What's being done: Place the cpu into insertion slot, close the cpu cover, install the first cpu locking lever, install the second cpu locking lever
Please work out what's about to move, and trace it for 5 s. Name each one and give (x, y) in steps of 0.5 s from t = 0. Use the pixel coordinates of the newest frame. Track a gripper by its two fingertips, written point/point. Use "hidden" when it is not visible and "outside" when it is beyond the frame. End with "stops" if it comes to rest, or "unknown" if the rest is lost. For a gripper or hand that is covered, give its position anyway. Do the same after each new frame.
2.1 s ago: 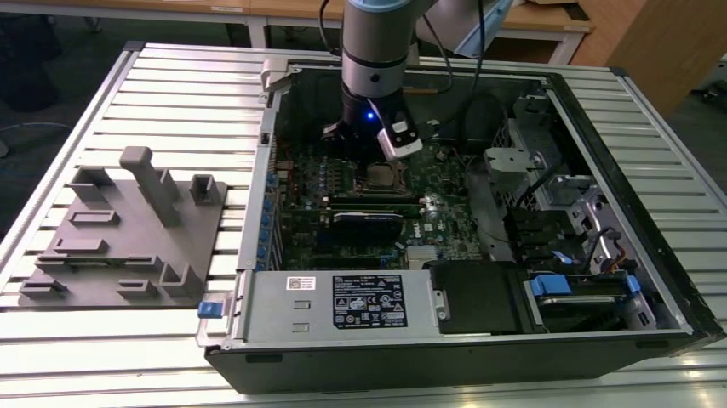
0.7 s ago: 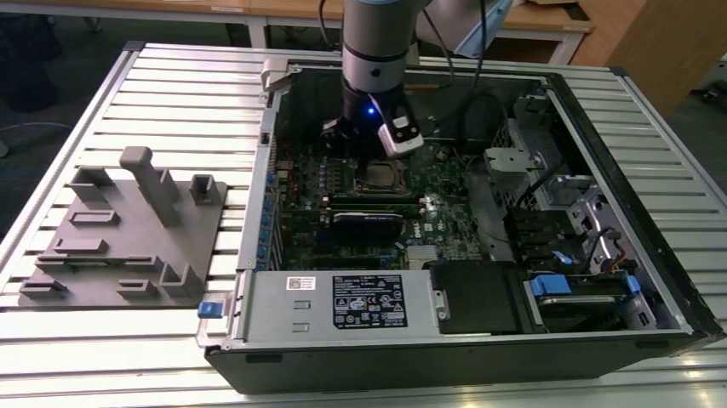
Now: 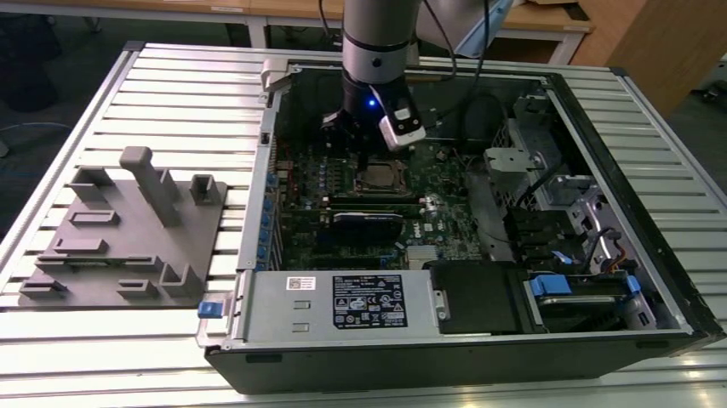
gripper: (363, 176)/(362, 176) (363, 176)/(362, 176) (365, 176)/(364, 176) (369, 176)/(369, 175) (374, 175)/(373, 175) (378, 175)/(377, 175) stops

